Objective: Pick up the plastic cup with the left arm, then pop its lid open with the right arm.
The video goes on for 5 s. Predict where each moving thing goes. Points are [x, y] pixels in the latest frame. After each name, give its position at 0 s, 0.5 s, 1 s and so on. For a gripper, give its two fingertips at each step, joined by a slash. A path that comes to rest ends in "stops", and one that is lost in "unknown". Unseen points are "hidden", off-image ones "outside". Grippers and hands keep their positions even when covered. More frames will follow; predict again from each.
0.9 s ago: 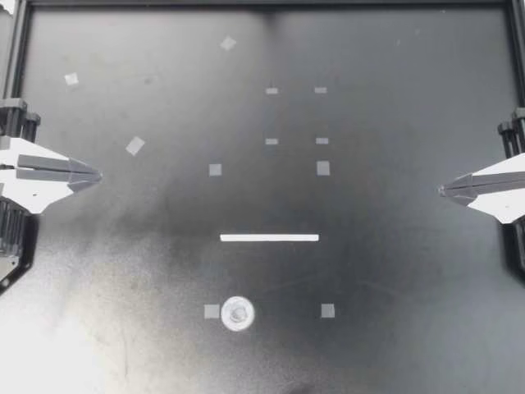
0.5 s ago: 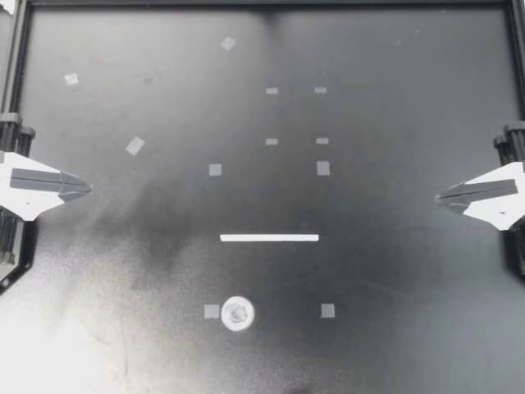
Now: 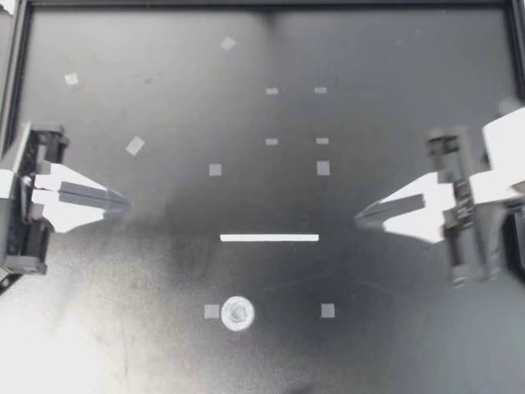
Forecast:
clear plastic cup: [238, 313] [238, 313] [238, 313] [238, 313] [238, 313] [238, 313] [235, 314] [232, 316] [237, 306] [250, 256] [251, 239]
clear round plastic lid: [237, 314] [237, 314] [237, 314] [237, 314] [237, 314] [237, 314] [238, 316] [240, 318] [245, 308] [254, 256] [256, 232]
left gripper: [130, 204]/[130, 208] [160, 227]/[153, 259] [199, 259]/[193, 291] [212, 291]/[206, 324] [227, 299]/[221, 332] [235, 301]/[230, 334] [233, 304]/[228, 331] [232, 307]/[227, 329] [236, 296]/[232, 318] [248, 244]/[247, 271] [249, 229]/[248, 256]
right gripper: [354, 218]/[355, 222] [283, 258]/[285, 262] [263, 294]/[264, 298] [244, 310]/[245, 314] [243, 314]/[244, 318] [244, 314]/[245, 318] [249, 314]/[250, 318] [254, 314]/[256, 318] [267, 305]/[269, 312] [286, 272]/[288, 284] [271, 245]/[276, 258]

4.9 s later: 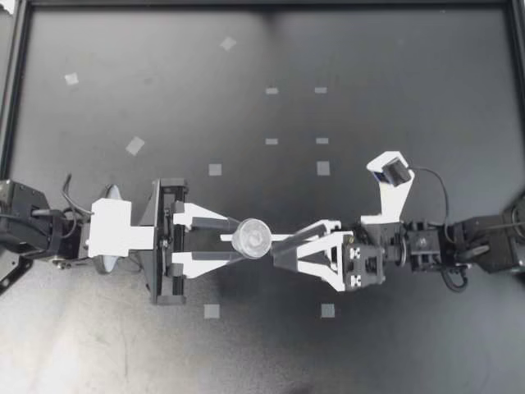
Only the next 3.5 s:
clear round plastic lid: [254, 238] [262, 207] [269, 176] [268, 163] stops
left gripper: [249, 228]/[249, 255] [249, 231]/[248, 258] [249, 233]/[248, 261] [249, 231]/[252, 259] [253, 227]/[258, 256] stops
right gripper: [270, 249]/[273, 260] [278, 228]/[285, 249] [285, 208]/[297, 237] [298, 205]/[303, 253] [299, 207]/[304, 254] stops

